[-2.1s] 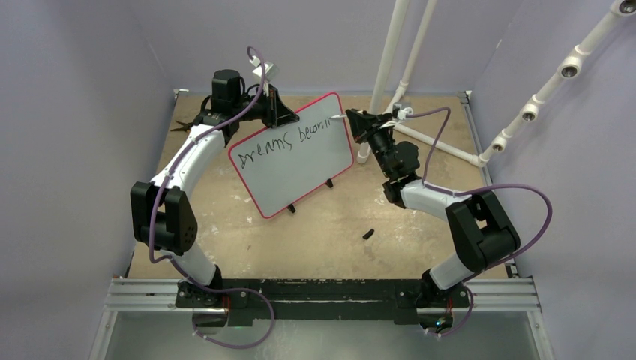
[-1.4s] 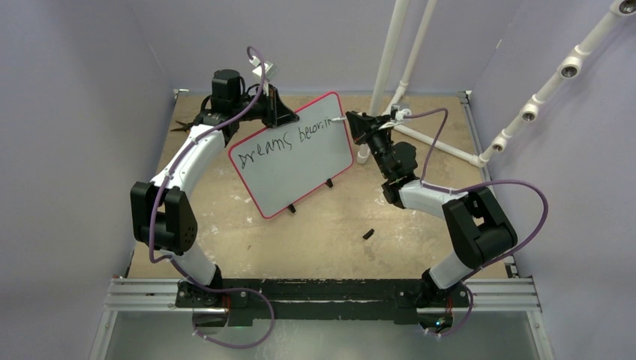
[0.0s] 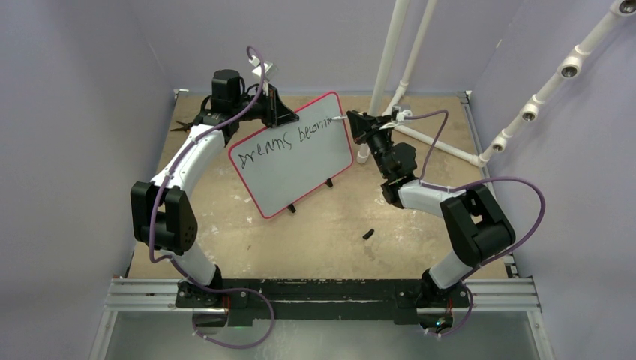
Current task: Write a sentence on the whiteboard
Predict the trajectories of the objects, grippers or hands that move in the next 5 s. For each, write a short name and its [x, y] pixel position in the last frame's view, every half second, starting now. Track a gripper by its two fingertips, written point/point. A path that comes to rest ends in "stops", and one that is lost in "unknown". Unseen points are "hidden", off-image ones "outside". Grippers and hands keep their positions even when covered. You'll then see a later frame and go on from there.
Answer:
white marker pen: [347, 117] [349, 115] [351, 117] [352, 118] [354, 117] [354, 112] [353, 113] [353, 116] [354, 115] [356, 121] [355, 128]
robot's right gripper: [350, 110]/[352, 110] [352, 108]/[353, 108] [354, 109]/[355, 109] [356, 113]/[357, 113] [358, 111]/[359, 111] [359, 105]/[360, 105] [356, 108]/[357, 108] [357, 109]/[358, 109] [358, 107]/[359, 107] [358, 113]/[359, 113] [355, 123]/[356, 123]

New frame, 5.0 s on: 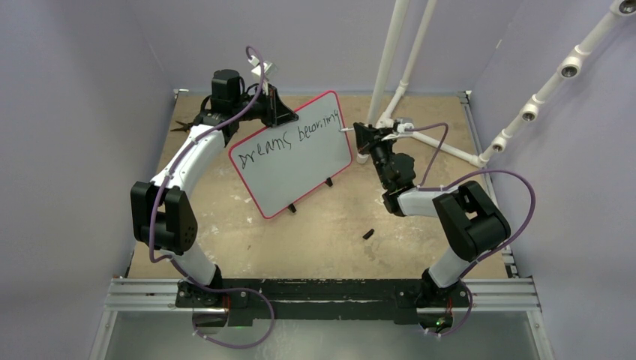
white marker pen: [355, 128] [355, 127] [376, 133] [379, 153] [339, 173] [291, 184] [278, 181] stops
robot's left gripper: [298, 117]/[299, 117] [298, 116]/[299, 117] [295, 115]/[296, 116] [267, 110]/[287, 113] [219, 139]/[247, 140] [226, 163]/[250, 164] [236, 166]/[246, 168] stops
robot's right gripper: [355, 123]/[357, 123] [358, 117]/[359, 117] [379, 126]/[380, 126] [384, 145]/[385, 144] [330, 179]/[331, 178] [289, 181]/[290, 181] [276, 178]/[276, 177] stops

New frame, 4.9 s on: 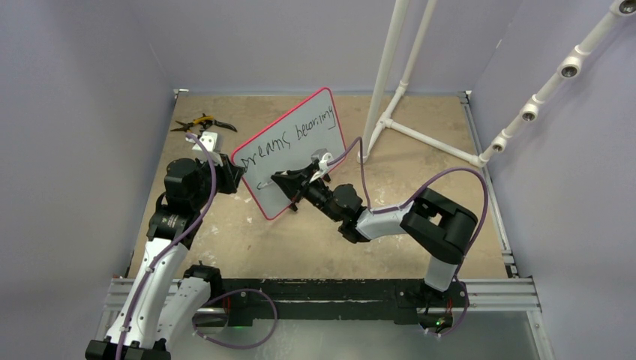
white marker pen: [273, 181] [281, 177] [278, 171] [276, 169] [279, 178] [282, 176] stops
robot's right gripper: [274, 173]/[275, 172] [282, 171]/[282, 171] [279, 162]/[280, 162] [275, 162]/[277, 161] [281, 172]/[282, 171] [283, 166]/[284, 165] stops

